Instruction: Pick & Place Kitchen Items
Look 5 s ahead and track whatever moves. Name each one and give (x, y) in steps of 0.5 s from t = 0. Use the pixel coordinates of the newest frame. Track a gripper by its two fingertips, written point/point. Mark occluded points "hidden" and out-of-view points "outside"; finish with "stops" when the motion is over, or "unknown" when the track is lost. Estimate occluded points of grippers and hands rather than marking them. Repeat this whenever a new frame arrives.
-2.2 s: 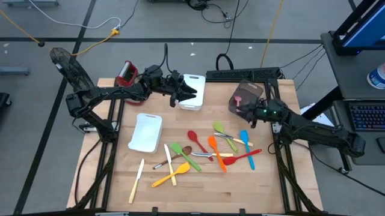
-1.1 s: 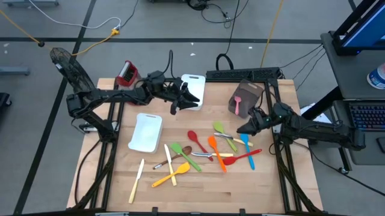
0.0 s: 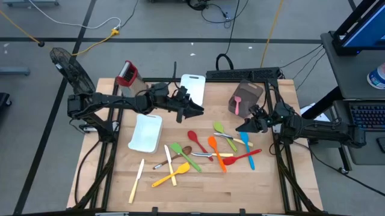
robot's left gripper: (204, 110)/(203, 113) (193, 113)/(194, 117) (177, 116)/(177, 121) (167, 123)/(167, 129) (156, 123)/(156, 129) stops
robot's right gripper: (238, 130)/(236, 130) (236, 134)/(234, 134) (228, 145)/(227, 142) (216, 155)/(217, 151) (216, 160)/(218, 153) (217, 165)/(223, 156) (218, 165)/(224, 157) (219, 167)/(225, 159) (218, 168)/(225, 159) (218, 168)/(224, 160) (219, 170)/(225, 163)

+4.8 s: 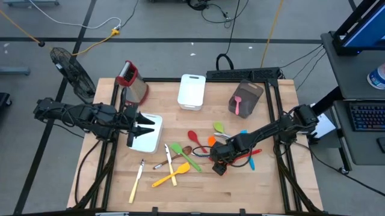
orange spatula: (217, 152) (217, 152) (218, 143) (220, 127) (222, 111) (227, 107) (234, 105) (240, 103) (241, 101) stops
robot's right gripper: (219, 170)/(225, 162) (219, 169)/(224, 164) (220, 167)/(221, 166) (217, 160)/(218, 159) (220, 131)/(221, 131) (239, 114)/(239, 115) (238, 118)/(239, 118) (238, 111)/(238, 112) (240, 105)/(241, 106) (242, 100)/(242, 102) (238, 97)/(239, 101)

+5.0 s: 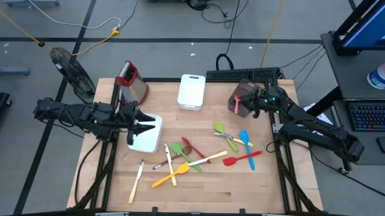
robot's left gripper: (156, 119)/(155, 126) (156, 118)/(155, 125) (156, 118)/(155, 125) (156, 118)/(155, 125) (156, 118)/(156, 124) (156, 118)/(156, 124) (156, 119)/(155, 125) (156, 126)/(154, 132) (156, 132)/(154, 138) (148, 130)/(146, 136) (147, 130)/(145, 137)
robot's right gripper: (238, 97)/(239, 101) (236, 92)/(236, 95) (236, 94)/(235, 95) (234, 105)/(232, 104) (234, 105)/(233, 104) (236, 116)/(234, 115) (237, 133)/(234, 129) (239, 138)/(234, 132) (237, 145)/(234, 138) (243, 160)/(239, 153) (249, 162)/(246, 155)

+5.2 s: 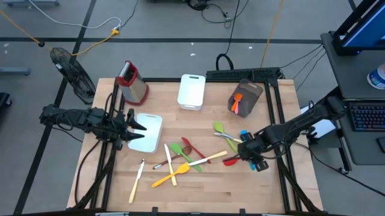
red spatula: (242, 158) (242, 158) (242, 158) (242, 158) (241, 160) (235, 154) (228, 133) (232, 108) (240, 98) stops
robot's right gripper: (250, 161)/(247, 155) (248, 161)/(245, 155) (246, 163)/(242, 158) (244, 162)/(244, 161) (243, 164)/(243, 163) (235, 159)/(235, 159) (225, 134)/(225, 134) (231, 107)/(231, 107) (240, 97)/(240, 97) stops

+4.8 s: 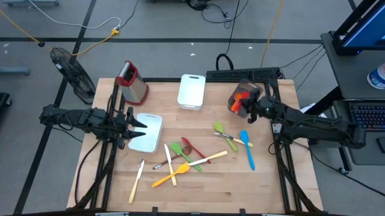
robot's right gripper: (240, 100)/(240, 101) (240, 98)/(240, 100) (240, 97)/(240, 101) (240, 97)/(241, 100) (239, 96)/(241, 102) (235, 94)/(236, 98) (229, 117)/(229, 118) (229, 127)/(229, 127) (228, 124)/(227, 123) (230, 135)/(231, 130) (243, 153)/(245, 146)

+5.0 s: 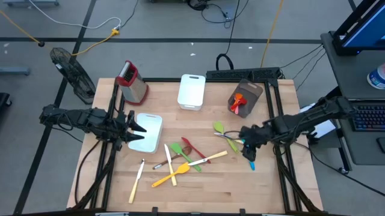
blue spatula: (247, 149) (247, 149) (247, 149) (247, 149) (247, 149) (247, 149) (247, 149) (247, 149) (245, 149) (243, 148) (235, 135)
robot's right gripper: (243, 153)/(245, 146) (250, 156)/(255, 151) (248, 156)/(254, 152) (248, 155)/(255, 151) (248, 155)/(254, 151) (247, 157)/(253, 153) (249, 163)/(255, 159) (249, 162)/(252, 161) (249, 160)/(250, 160) (247, 160)/(248, 159) (234, 147)/(235, 147)

